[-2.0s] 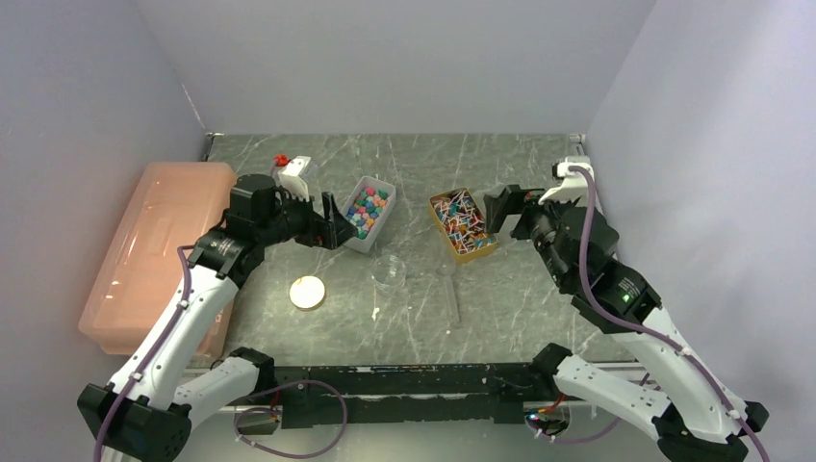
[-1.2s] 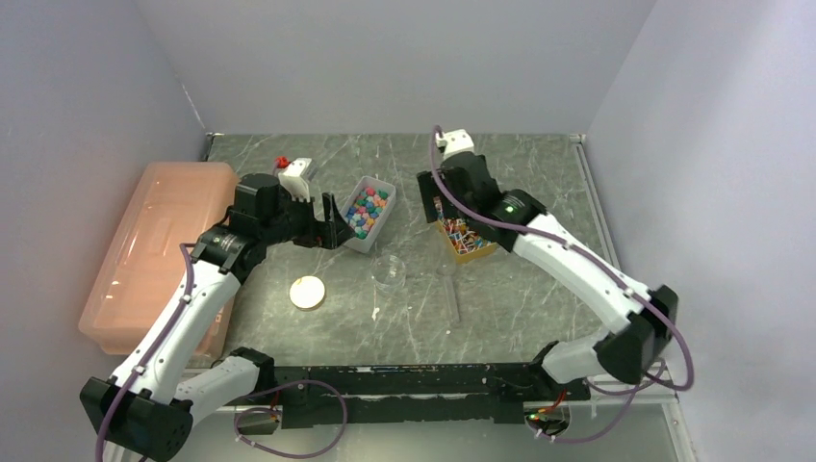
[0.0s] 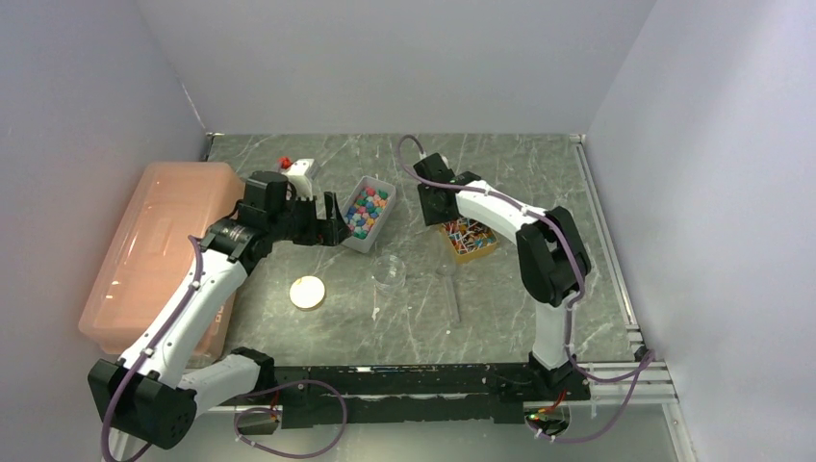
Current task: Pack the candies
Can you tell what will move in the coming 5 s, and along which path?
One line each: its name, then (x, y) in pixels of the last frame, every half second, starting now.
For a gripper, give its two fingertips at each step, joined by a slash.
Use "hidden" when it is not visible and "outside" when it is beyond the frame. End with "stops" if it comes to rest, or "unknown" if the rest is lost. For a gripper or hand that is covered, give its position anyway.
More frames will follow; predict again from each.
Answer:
grey tray of colourful candies: (367, 213) (367, 213) (367, 213) (367, 213) (365, 213) (363, 213) (361, 208) (388, 212) (403, 213) (409, 216) (409, 216)
gold tin of lollipops: (463, 226) (464, 230) (480, 223) stops
clear plastic scoop: (449, 285) (435, 283) (424, 287) stops
robot's left gripper: (318, 229)/(349, 232) (318, 230)/(350, 233) (320, 231)/(351, 233) (316, 224)/(349, 222) (321, 215)/(349, 214) (331, 216)/(346, 216) (340, 218)/(340, 218) (366, 220)/(366, 220) (385, 224)/(385, 224) (388, 228)/(395, 228) (377, 213)/(404, 214)
robot's right gripper: (432, 222)/(443, 220) (438, 223)/(440, 223) (456, 216)/(458, 216) (456, 202)/(467, 202) (451, 202)/(463, 201) (461, 217)/(474, 216) (466, 228)/(479, 226) (474, 233)/(488, 233) (478, 247)/(491, 247) (454, 272)/(475, 269) (430, 295)/(460, 287)

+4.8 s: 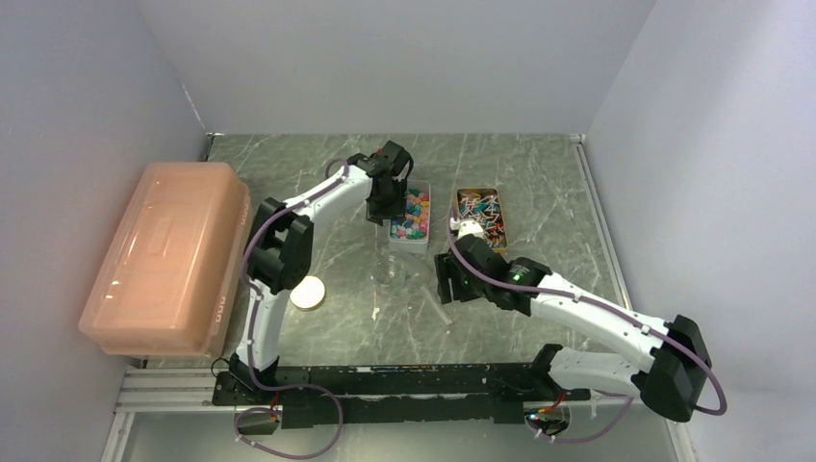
clear plastic scoop: (423, 287) (423, 287) (423, 287) (423, 287) (423, 287) (429, 288) (423, 299) (418, 319) (413, 322) (409, 320) (406, 308)
robot's left gripper: (382, 223)/(400, 223) (360, 194)/(395, 195) (344, 216)/(379, 222) (336, 221)/(370, 229) (330, 227)/(365, 236) (333, 228)/(367, 237) (348, 247)/(371, 269) (360, 270)/(368, 299) (370, 279)/(370, 300) (373, 288)/(373, 288) (373, 280)/(373, 280)
robot's right gripper: (439, 290)/(465, 283) (423, 302)/(452, 293) (420, 304)/(443, 294) (425, 302)/(440, 296) (430, 300)/(439, 296) (440, 299)/(448, 295) (439, 326)/(445, 319) (438, 350)/(439, 342) (425, 346)/(426, 337) (422, 343)/(423, 335) (421, 339)/(427, 313)

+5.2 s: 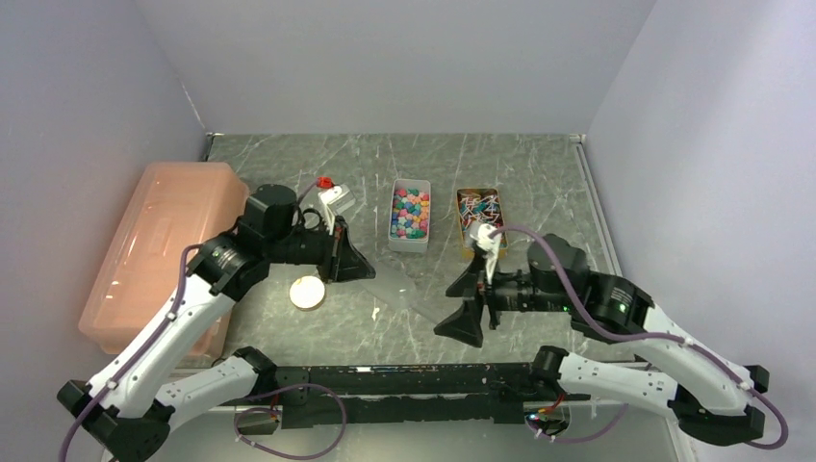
clear plastic scoop: (404, 297) (407, 266) (407, 268) (408, 271) (411, 272) (411, 272) (411, 271) (436, 255) (489, 232) (496, 222) (489, 225)
robot's left gripper: (374, 272)/(374, 272) (362, 256)/(362, 256) (364, 258)/(364, 258) (363, 260)/(363, 260) (363, 260)/(363, 260) (363, 260)/(363, 260) (362, 262)/(363, 259) (335, 232)/(351, 232) (327, 242)/(347, 243) (336, 250)/(353, 252) (336, 256)/(353, 261)
robot's right gripper: (434, 328)/(446, 292) (459, 316)/(473, 275) (442, 311)/(456, 265) (433, 299)/(442, 262) (431, 290)/(436, 270) (429, 285)/(433, 269) (429, 284)/(433, 269) (452, 265)/(459, 252) (496, 241)/(508, 236) (504, 236)/(517, 233) (493, 230)/(505, 228)

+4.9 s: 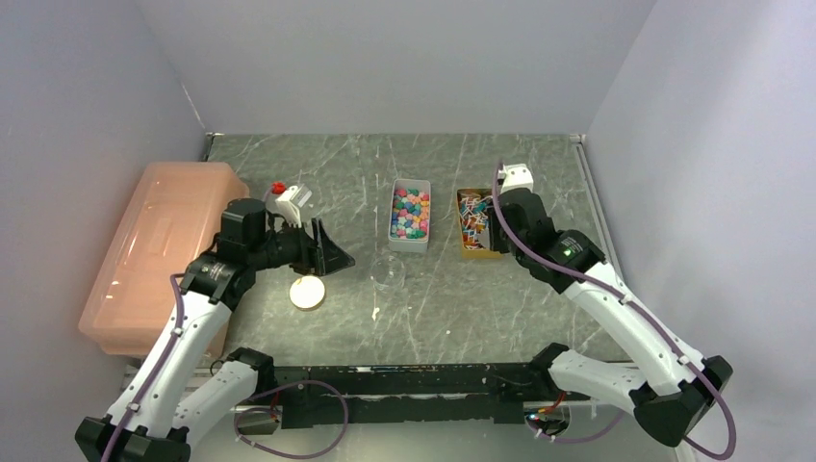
clear plastic scoop: (490, 225) (487, 226) (485, 227) (482, 229) (482, 225) (482, 220) (484, 217) (491, 218) (485, 222) (440, 239) (419, 275)
orange lollipop: hidden hidden hidden hidden hidden hidden hidden hidden (477, 216) (431, 230) (413, 276)
robot's left gripper: (336, 257)/(353, 261) (336, 257)/(353, 261) (334, 256)/(352, 261) (334, 257)/(352, 261) (333, 258)/(351, 262) (332, 257)/(350, 262) (332, 257)/(350, 262) (332, 257)/(350, 262) (329, 256)/(348, 260) (312, 254)/(335, 259) (307, 252)/(330, 257)
robot's right gripper: (494, 229)/(506, 227) (491, 237)/(502, 235) (487, 242)/(498, 241) (485, 255)/(495, 254) (484, 248)/(494, 247) (482, 237)/(492, 236) (484, 238)/(494, 237) (492, 238)/(502, 238) (485, 238)/(496, 236) (453, 261)/(463, 255) (440, 299)/(448, 291)

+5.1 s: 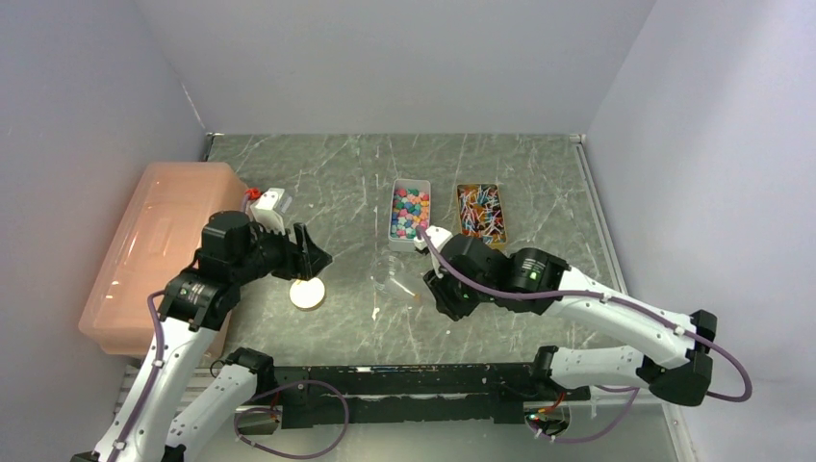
clear plastic scoop: (414, 286) (414, 282) (414, 280) (416, 283) (408, 293) (397, 290) stops
orange lollipop: (408, 290) (404, 291) (389, 273) stops
robot's left gripper: (307, 252)/(330, 257) (306, 252)/(329, 258) (306, 252)/(329, 258) (315, 256)/(336, 260) (344, 261)/(359, 260) (352, 270)/(362, 265) (357, 275)/(358, 274) stops
robot's right gripper: (440, 306)/(448, 298) (437, 306)/(445, 297) (434, 298)/(443, 290) (441, 299)/(449, 290) (442, 309)/(447, 297) (431, 304)/(435, 291) (426, 298)/(430, 285) (424, 299)/(427, 286) (399, 298)/(404, 280) stops

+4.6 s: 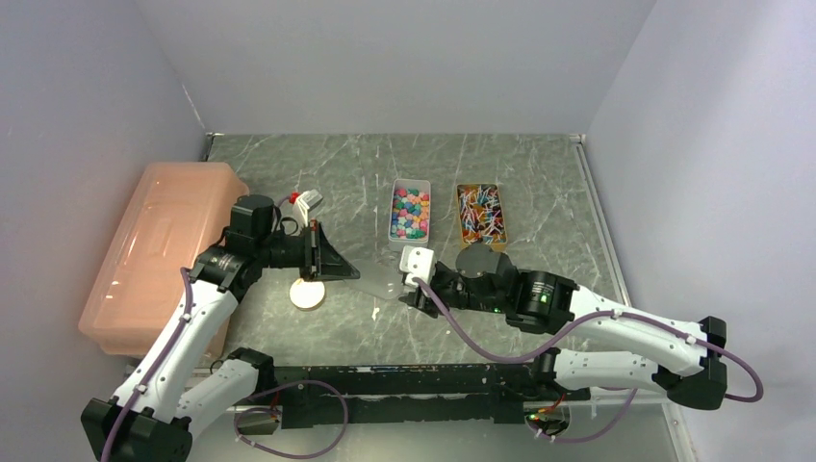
clear plastic scoop: (396, 285) (396, 285) (396, 285) (414, 269) (457, 241) (491, 230) (502, 232) (498, 229) (491, 224) (489, 226) (493, 231)
robot's left gripper: (359, 275)/(359, 275) (359, 272)/(359, 272) (359, 273)/(359, 273) (345, 261)/(356, 258) (314, 251)/(336, 255) (325, 265)/(347, 272) (338, 275)/(359, 286) (340, 277)/(360, 288) (340, 277)/(360, 288) (339, 276)/(360, 287) (334, 272)/(357, 283)
robot's right gripper: (399, 298)/(403, 280) (401, 294)/(405, 280) (400, 296)/(404, 283) (420, 290)/(426, 278) (461, 240)/(471, 232) (492, 233)/(503, 230) (496, 244)/(507, 243) (489, 241)/(499, 239) (482, 234)/(491, 233) stops

